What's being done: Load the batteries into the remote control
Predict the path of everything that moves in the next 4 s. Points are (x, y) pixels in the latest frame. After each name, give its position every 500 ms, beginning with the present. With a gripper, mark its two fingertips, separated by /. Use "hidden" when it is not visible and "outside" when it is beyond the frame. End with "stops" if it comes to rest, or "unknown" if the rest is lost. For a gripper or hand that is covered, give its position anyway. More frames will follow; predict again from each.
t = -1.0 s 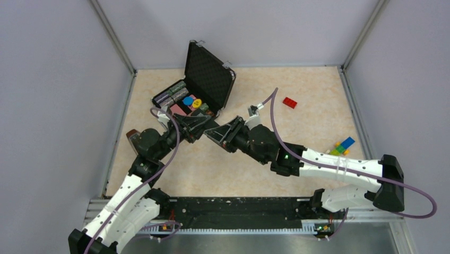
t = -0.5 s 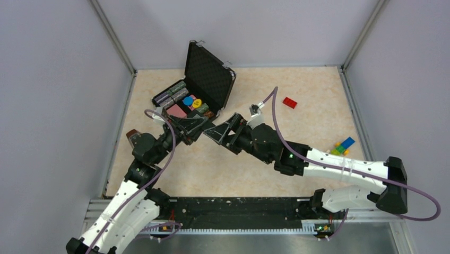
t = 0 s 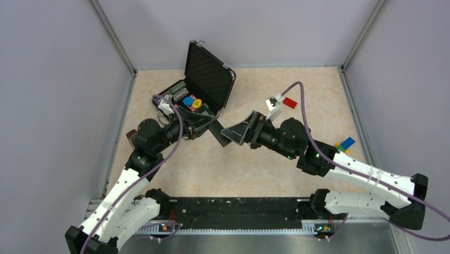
black remote control: (215, 131) (217, 132) (218, 133) (229, 133) (269, 136) (290, 148) (287, 149) (283, 149) (283, 149)
robot's left gripper: (216, 119)/(216, 117) (224, 126)/(225, 125) (225, 129)/(225, 128) (219, 131)/(225, 125) (196, 139)/(210, 130) (194, 139)/(209, 132) (192, 141)/(208, 133) (188, 142)/(204, 134) (168, 144)/(184, 138)
robot's right gripper: (222, 131)/(233, 133) (220, 142)/(230, 135) (218, 143)/(219, 142) (223, 140)/(224, 139) (274, 144)/(276, 144) (293, 150)/(294, 150) (283, 152)/(290, 151) (275, 147)/(287, 147) (305, 132)/(330, 138)

